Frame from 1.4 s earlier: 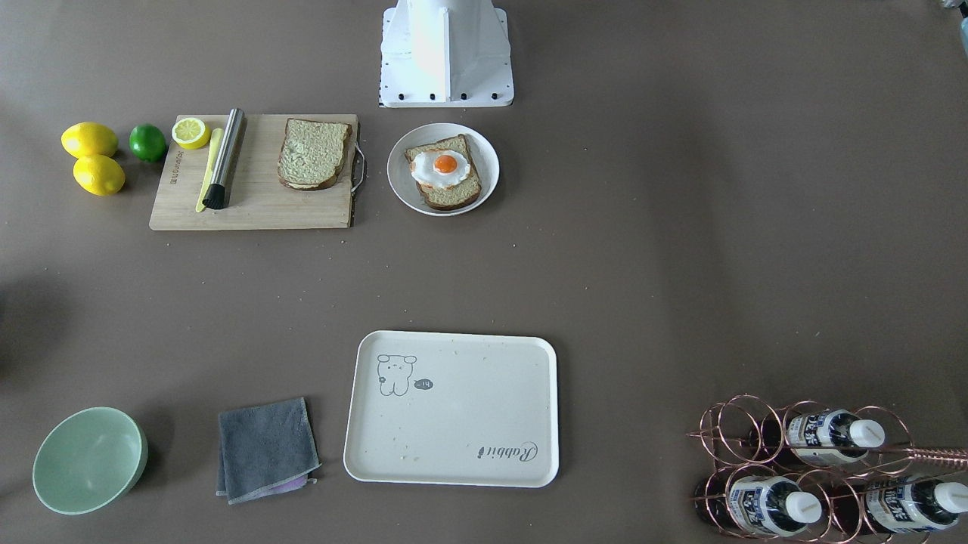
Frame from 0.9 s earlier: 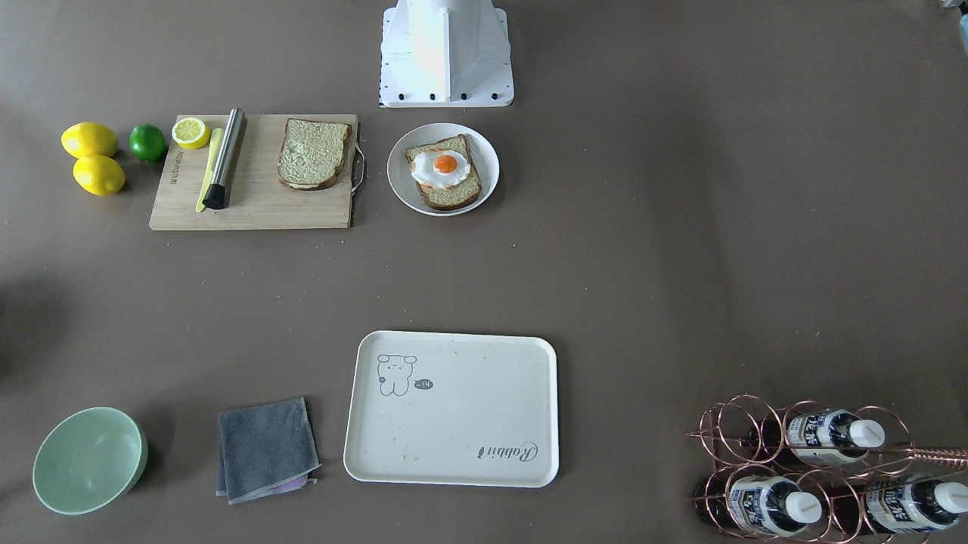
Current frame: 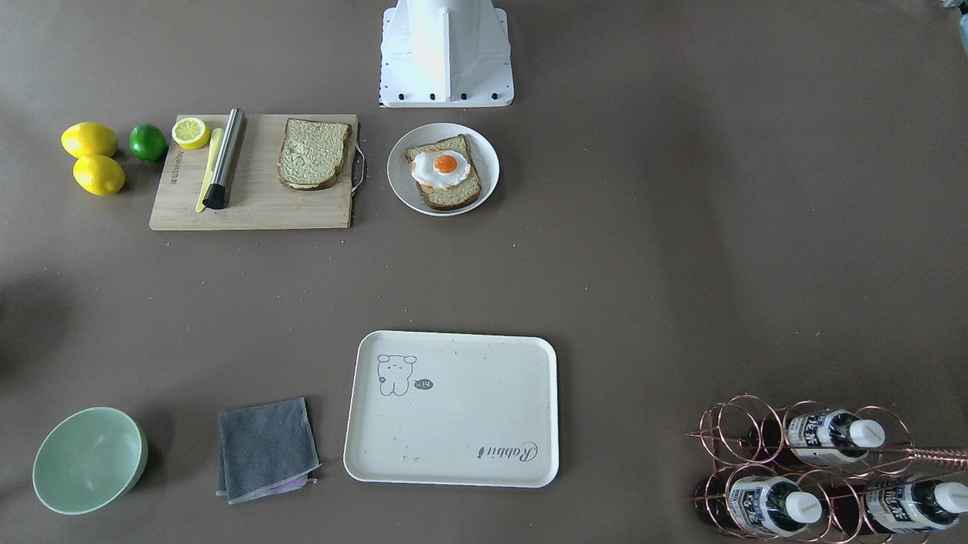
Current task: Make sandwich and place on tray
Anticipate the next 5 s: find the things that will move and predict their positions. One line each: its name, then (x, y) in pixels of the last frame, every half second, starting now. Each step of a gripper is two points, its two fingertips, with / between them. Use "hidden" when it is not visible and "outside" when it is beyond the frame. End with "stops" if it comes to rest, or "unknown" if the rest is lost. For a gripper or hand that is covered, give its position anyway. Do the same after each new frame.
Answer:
robot's left gripper: outside outside outside outside outside outside outside outside outside outside/(935, 207) (872, 219)/(819, 217)
robot's right gripper: outside outside outside outside outside outside outside outside outside outside (69, 226)/(7, 239)

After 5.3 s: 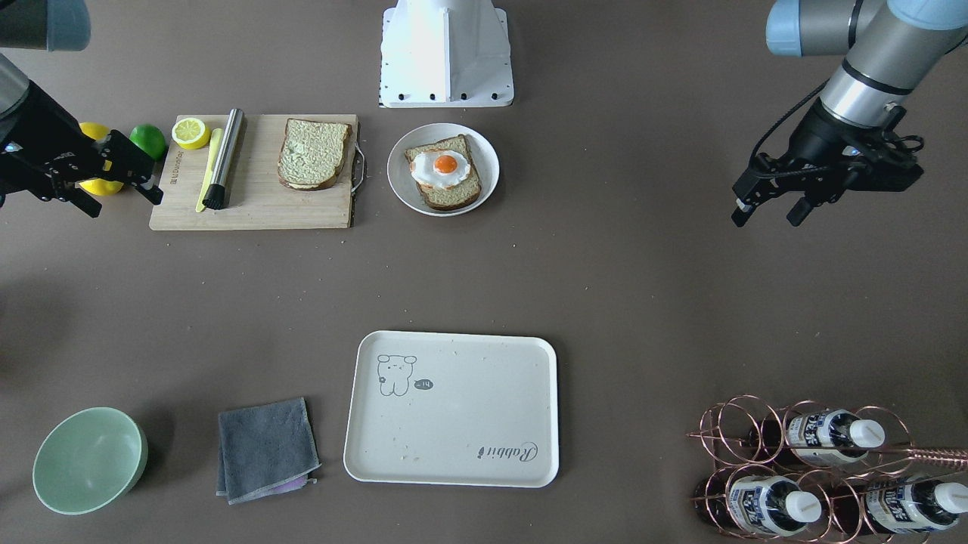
plain bread slice: (315, 153) (315, 153) (315, 153) (315, 153) (315, 152) (318, 151) (321, 150) (343, 151) (396, 153) (425, 155) (431, 156)
robot's left gripper: (782, 224)/(731, 224) (734, 217)/(684, 218) (731, 217)/(682, 217) (729, 219)/(679, 220) (729, 220)/(679, 221) (730, 220)/(680, 221) (729, 221)/(680, 221) (729, 223)/(679, 223) (728, 224)/(678, 225) (724, 232)/(674, 234) (723, 236)/(673, 237)
robot's right gripper: (161, 200)/(103, 211) (263, 179)/(213, 188) (308, 160)/(261, 167) (307, 149)/(263, 157) (308, 149)/(266, 156) (303, 154)/(276, 159) (292, 152)/(288, 153) (311, 139)/(307, 141) (379, 154)/(377, 155) (405, 166)/(402, 167) (408, 168)/(405, 169)

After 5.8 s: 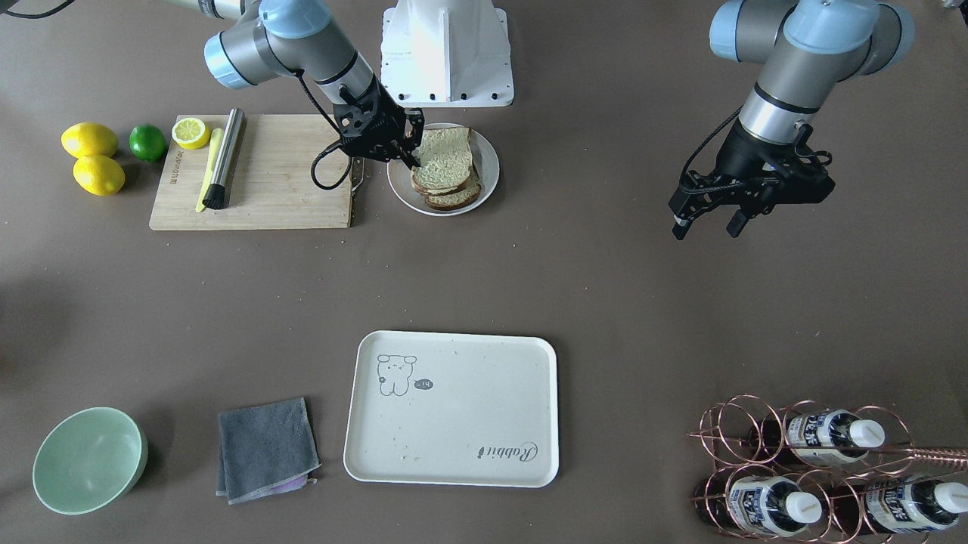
plain bread slice: (442, 159) (440, 160) (440, 160) (440, 160) (440, 160) (440, 160) (440, 160) (440, 160) (434, 161) (426, 162) (432, 252)
round white plate: (443, 169) (443, 169) (443, 169) (443, 169) (443, 169) (443, 169) (443, 169) (443, 169) (438, 170) (432, 171) (437, 261)
bread slice with fried egg: (443, 172) (443, 172) (443, 172) (443, 172) (443, 172) (443, 172) (443, 172) (443, 172) (438, 173) (432, 175) (437, 266)
robot's left gripper: (723, 235)/(673, 237) (716, 235)/(666, 236) (653, 221)/(605, 222) (573, 192)/(530, 191) (521, 159)/(486, 156) (513, 155)/(483, 153) (502, 163)/(483, 161) (491, 167)/(489, 167) (485, 167)/(483, 167) (483, 172)/(481, 172) (485, 236)/(484, 236)
robot's right gripper: (414, 167)/(408, 170) (423, 164)/(382, 183) (372, 190)/(325, 208) (287, 218)/(240, 229) (242, 236)/(193, 243) (239, 239)/(191, 246) stops

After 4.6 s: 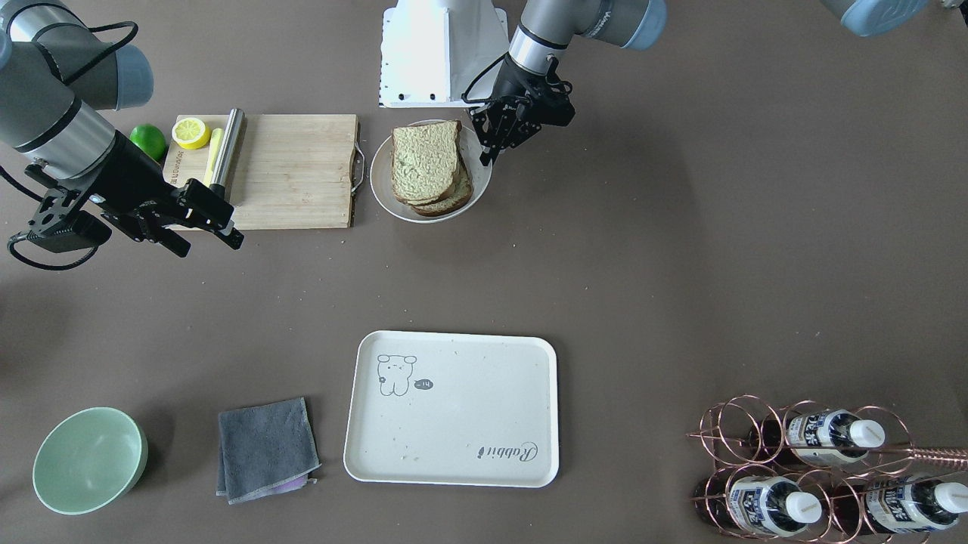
plain bread slice: (425, 162) (433, 265) (444, 351) (451, 394) (454, 397) stops
round white plate: (431, 171) (438, 274) (448, 362) (456, 406) (460, 409) stops
bread slice with fried egg: (431, 175) (438, 279) (448, 365) (456, 408) (459, 410) stops
robot's left gripper: (483, 177)/(482, 177) (484, 246)/(483, 246) (491, 333)/(490, 334) (498, 362)/(497, 363) (498, 360)/(497, 361) (502, 361)/(500, 363) (516, 356)/(499, 371) (534, 331)/(511, 348) (593, 251)/(553, 270) (665, 225)/(613, 237) (827, 223)/(760, 234)
robot's right gripper: (238, 244)/(189, 251) (239, 244)/(190, 251) (240, 246)/(191, 253) (241, 248)/(192, 255) (244, 253)/(195, 259) (244, 257)/(195, 262) (246, 257)/(197, 263) (246, 258)/(197, 263) (241, 259)/(191, 264) (177, 279)/(123, 277) (12, 294)/outside

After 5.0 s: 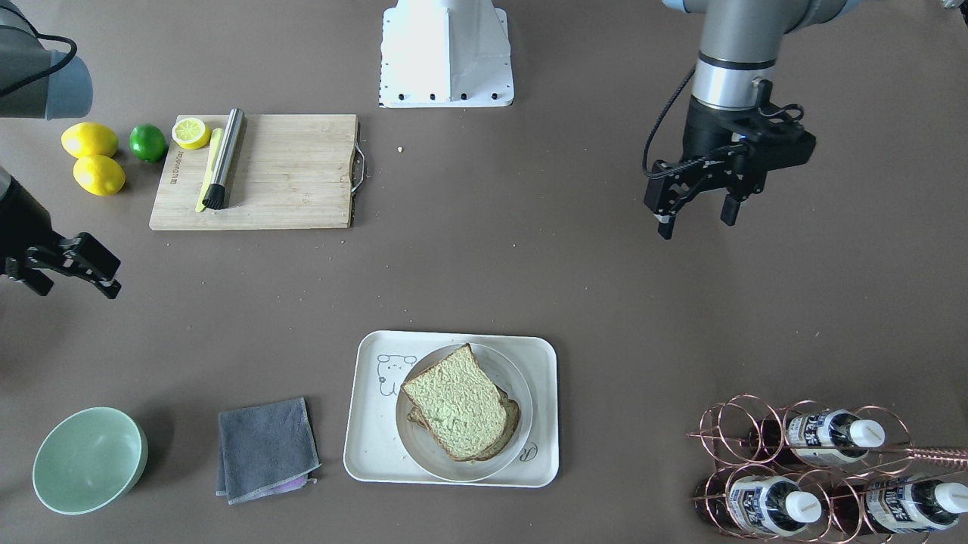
robot's left gripper: (841, 222)/(773, 232) outside/(957, 203) outside outside outside stops

